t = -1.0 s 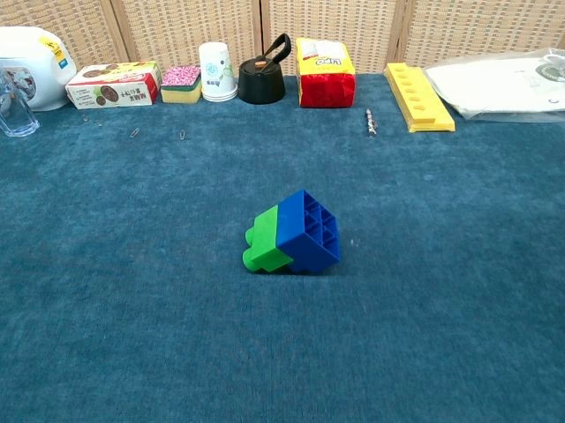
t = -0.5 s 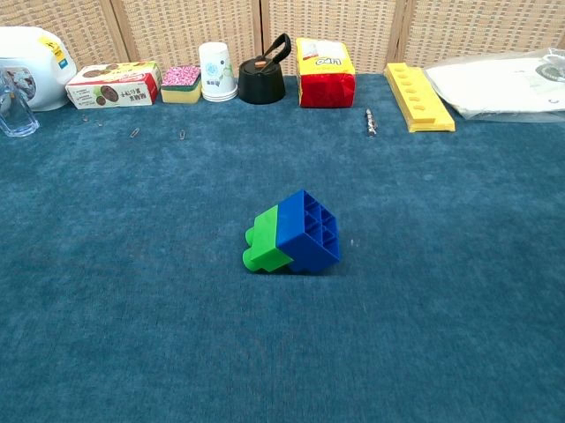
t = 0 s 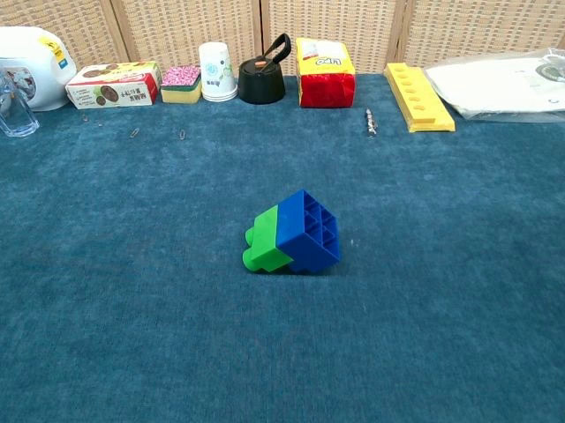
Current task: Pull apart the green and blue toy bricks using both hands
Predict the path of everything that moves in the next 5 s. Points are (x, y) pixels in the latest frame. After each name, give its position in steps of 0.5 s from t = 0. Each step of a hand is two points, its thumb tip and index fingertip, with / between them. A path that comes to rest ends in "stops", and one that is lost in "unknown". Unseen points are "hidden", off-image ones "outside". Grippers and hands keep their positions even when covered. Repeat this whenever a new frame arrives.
green toy brick: (267, 240) (267, 240) (267, 240) (267, 240) (265, 239) (257, 235) (243, 205) (237, 139) (237, 82) (243, 64) (248, 56)
blue toy brick: (307, 232) (307, 232) (307, 232) (307, 232) (305, 232) (294, 229) (287, 205) (295, 153) (303, 106) (313, 92) (320, 85)
left robot hand: outside outside outside outside outside outside outside outside (78, 107)/(114, 12) (192, 108)/(211, 18) (243, 108)/(236, 26)
right robot hand: outside (487, 199)/(429, 98) (405, 230)/(358, 137) (353, 257)/(318, 173) (333, 265)/(312, 200) (311, 258)/(306, 200) (305, 232)/(304, 184) (318, 177)/(311, 158) (332, 128)/(315, 140) (345, 111)/(320, 129) (355, 102)/(326, 124)

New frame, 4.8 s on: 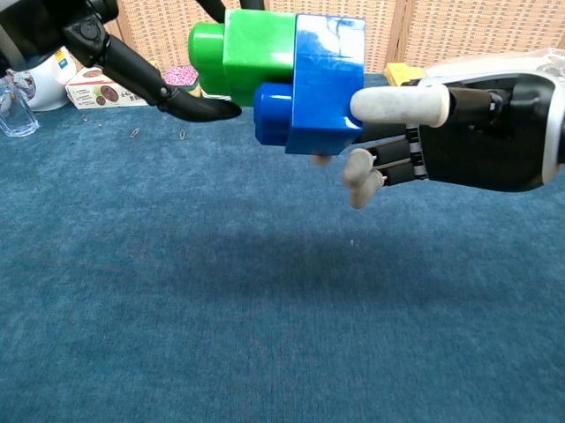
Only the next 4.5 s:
green toy brick: (246, 57) (250, 55) (245, 50) (175, 38) (88, 93) (77, 142) (132, 169) (231, 212) (314, 256) (302, 306)
blue toy brick: (318, 86) (323, 83) (328, 75) (336, 57) (365, 107) (377, 177) (364, 210) (358, 210) stops
left robot hand: (240, 111)/(233, 28) (246, 103)/(241, 22) (246, 95)/(238, 18) (181, 78)/(172, 4) (90, 124)/(95, 71) (73, 166)/(84, 123) (122, 188)/(135, 151) (144, 197)/(188, 122) (81, 171)/(132, 55) outside
right robot hand: (351, 105)/(324, 125) (360, 98)/(329, 122) (370, 81)/(335, 113) (392, 43)/(349, 86) (407, 109)/(380, 112) (406, 190)/(390, 159) (405, 215)/(381, 147) (446, 171)/(417, 78) (517, 122)/(502, 29) outside

